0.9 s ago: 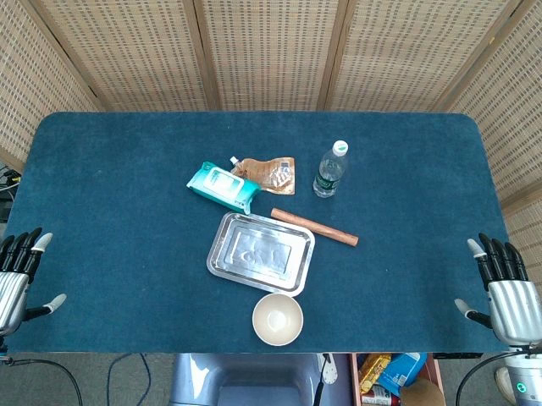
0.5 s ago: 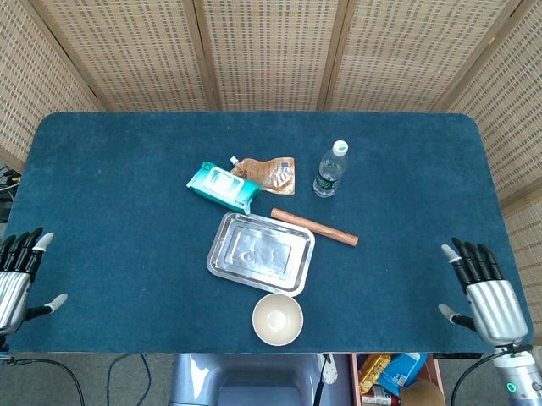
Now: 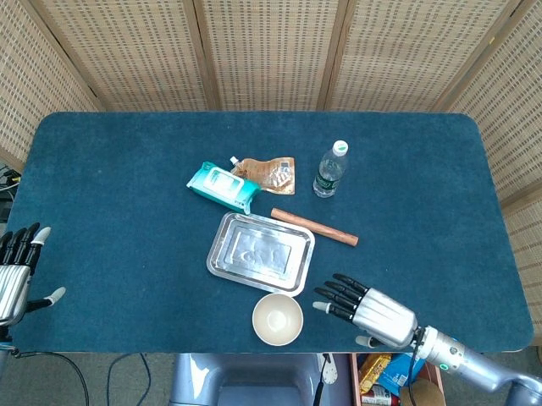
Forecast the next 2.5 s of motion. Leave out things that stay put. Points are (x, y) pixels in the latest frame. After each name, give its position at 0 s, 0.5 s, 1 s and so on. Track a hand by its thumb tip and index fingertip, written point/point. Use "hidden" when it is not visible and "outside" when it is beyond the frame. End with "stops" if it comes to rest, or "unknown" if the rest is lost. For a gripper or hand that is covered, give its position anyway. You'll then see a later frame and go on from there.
beige bowl: (278, 320) (278, 320) (280, 322) (272, 297) (264, 267) (260, 251)
right robot hand: (357, 339)/(314, 304) (310, 338)/(285, 326) (301, 340)/(283, 329) (292, 314)/(276, 301) (283, 283)/(266, 270) (282, 268)/(256, 248)

